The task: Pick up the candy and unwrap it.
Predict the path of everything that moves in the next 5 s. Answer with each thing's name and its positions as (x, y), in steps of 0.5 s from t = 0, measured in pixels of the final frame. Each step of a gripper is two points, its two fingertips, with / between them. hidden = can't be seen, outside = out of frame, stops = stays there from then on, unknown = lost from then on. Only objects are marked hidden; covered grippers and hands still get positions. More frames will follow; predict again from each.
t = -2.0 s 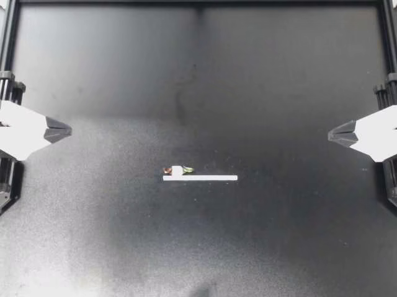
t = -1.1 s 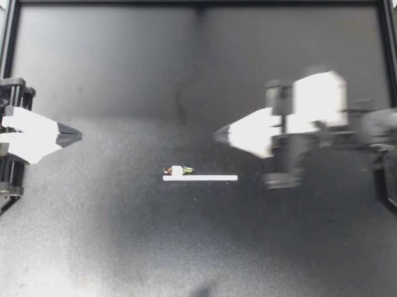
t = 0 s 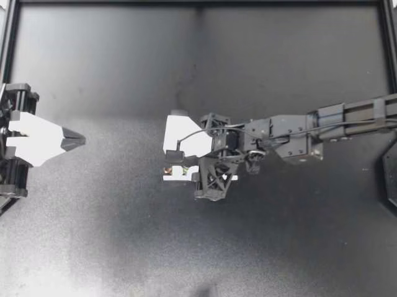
red, white and green candy wrapper: (178, 170) (178, 170) (174, 167) (178, 160) (186, 150) (186, 149) (186, 150) (185, 147) (184, 144) (187, 142) (189, 140)
robot's left gripper: (75, 139)/(75, 142) (75, 139)/(75, 143) (79, 142)/(79, 145) (118, 137)/(117, 160) (156, 134)/(155, 166) (164, 134)/(162, 166) (167, 148)/(166, 153) (160, 150)/(160, 150) (160, 148)/(160, 148) (167, 145)/(167, 145) (164, 140)/(164, 140)
robot's right gripper: (188, 178)/(191, 149) (189, 179)/(192, 154) (192, 169)/(192, 168) (194, 156)/(194, 156) (205, 147)/(205, 147) (204, 146)/(204, 146) (204, 147)/(204, 147) (207, 147)/(207, 147) (207, 143)/(207, 143) (205, 142)/(205, 142) (206, 145)/(206, 145)

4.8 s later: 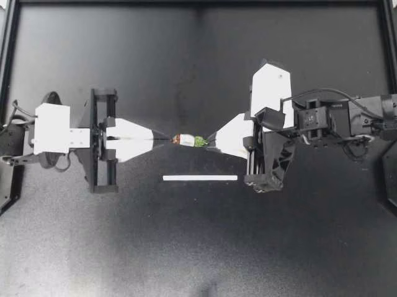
red, white and green candy wrapper: (189, 140) (189, 140) (190, 140) (186, 142) (185, 140) (185, 136) (185, 137) (184, 137) (183, 137) (181, 138) (179, 138)
robot's left gripper: (160, 141)/(160, 141) (169, 138)/(169, 138) (166, 136)/(166, 136) (163, 138)/(163, 138) (163, 138)/(163, 138) (163, 137)/(163, 137) (161, 138)/(161, 138) (161, 135)/(161, 135) (162, 132)/(162, 132) (159, 133)/(159, 133) (158, 132)/(158, 132)
robot's right gripper: (213, 143)/(213, 143) (202, 146)/(202, 146) (208, 154)/(209, 139) (203, 158)/(205, 115) (187, 156)/(189, 113) (186, 146)/(188, 121) (188, 138)/(189, 128) (187, 151)/(190, 117) (184, 156)/(183, 114) (182, 148)/(183, 108) (185, 131)/(185, 127)

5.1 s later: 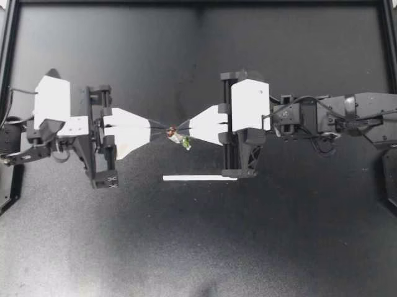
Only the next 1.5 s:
red, white and green candy wrapper: (179, 138) (181, 142) (184, 147) (185, 152)
robot's left gripper: (157, 132)/(157, 132) (151, 125)/(153, 148) (169, 120)/(173, 156) (171, 112)/(179, 144)
robot's right gripper: (185, 130)/(185, 127) (188, 129)/(188, 126) (188, 138)/(188, 135) (189, 149)/(189, 146)

